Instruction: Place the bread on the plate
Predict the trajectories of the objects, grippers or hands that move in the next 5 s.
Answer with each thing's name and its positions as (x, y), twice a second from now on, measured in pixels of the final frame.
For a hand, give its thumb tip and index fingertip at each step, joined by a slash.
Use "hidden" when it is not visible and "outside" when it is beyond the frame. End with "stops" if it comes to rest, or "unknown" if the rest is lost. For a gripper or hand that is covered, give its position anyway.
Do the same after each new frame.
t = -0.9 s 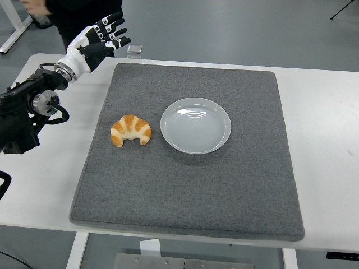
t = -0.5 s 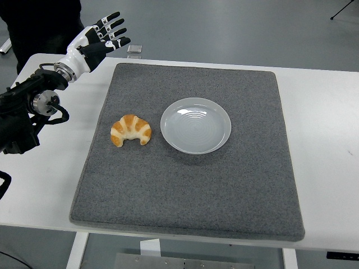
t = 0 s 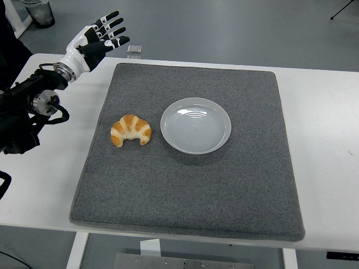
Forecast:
black and white robot hand: (129, 39)/(118, 12) (129, 39)/(118, 12) (130, 32)/(120, 4) (136, 39)/(130, 4) (143, 76)/(148, 29) (138, 110)/(152, 66) (136, 133)/(152, 90) (134, 135)/(149, 94) (137, 140)/(150, 100) (139, 143)/(152, 107) (141, 138)/(153, 114)

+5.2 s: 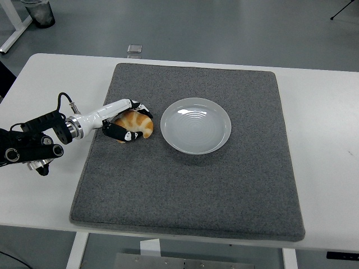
golden croissant: (133, 124) (126, 108) (102, 83) (69, 13) (157, 39) (202, 88) (195, 111) (193, 116) stops
black and white robot hand: (142, 133)/(153, 117) (136, 114)/(145, 100) (112, 90)/(120, 74) (83, 22)/(90, 5) (167, 48)/(179, 33) (209, 97)/(224, 84) (202, 119)/(214, 107) (201, 125)/(212, 112) (199, 129)/(214, 103) (199, 115)/(214, 75) (178, 56)/(178, 15)

